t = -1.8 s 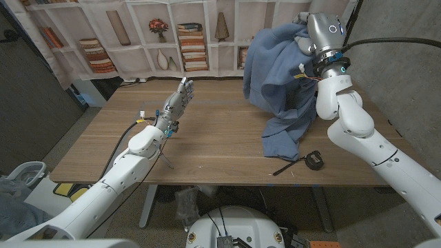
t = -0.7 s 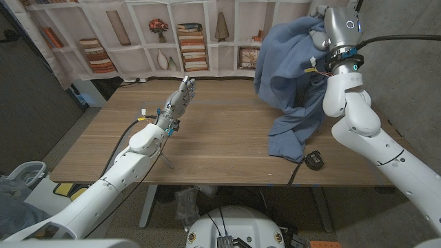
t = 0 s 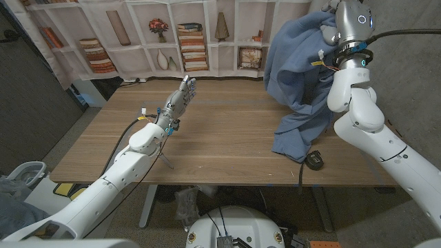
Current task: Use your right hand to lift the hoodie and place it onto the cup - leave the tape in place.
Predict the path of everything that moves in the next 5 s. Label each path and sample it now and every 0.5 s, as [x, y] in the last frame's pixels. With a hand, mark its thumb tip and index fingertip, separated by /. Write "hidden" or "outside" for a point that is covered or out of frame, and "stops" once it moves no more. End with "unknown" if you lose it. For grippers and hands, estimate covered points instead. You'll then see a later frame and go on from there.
blue hoodie: [301, 79] [305, 79] [308, 80] [313, 81] [318, 83] [321, 85] [323, 88] [323, 91] [322, 94] [322, 96] [321, 99]
right robot hand: [322, 27]/[322, 12] [326, 25]/[327, 10] [331, 25]/[332, 10] [337, 25]/[339, 10] [345, 26]/[347, 10] [350, 28]/[352, 14] [352, 32]/[355, 18] [350, 37]/[353, 24] [346, 41]/[349, 29] [343, 46]/[345, 34] [339, 52]/[341, 40]

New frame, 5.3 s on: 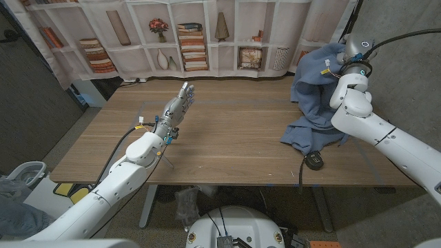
blue hoodie: [320, 101] [320, 103] [319, 105] [318, 106] stops
right robot hand: [338, 56]/[339, 43] [332, 62]/[334, 50] [327, 67]/[329, 57] [323, 72]/[325, 61] [321, 75]/[323, 65] [319, 79]/[321, 69] [319, 81]/[322, 71] [318, 83]/[322, 71] [316, 83]/[322, 72] [314, 84]/[323, 72] [312, 84]/[324, 71]

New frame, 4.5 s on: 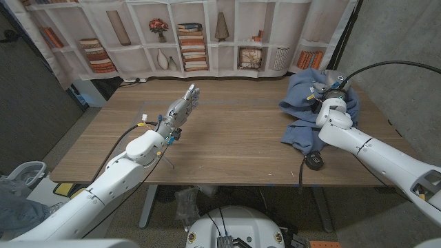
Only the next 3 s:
right robot hand: [314, 84]/[323, 72] [312, 84]/[324, 71] [310, 84]/[325, 71] [308, 83]/[326, 70] [307, 82]/[327, 69] [307, 79]/[326, 66] [307, 76]/[325, 63]

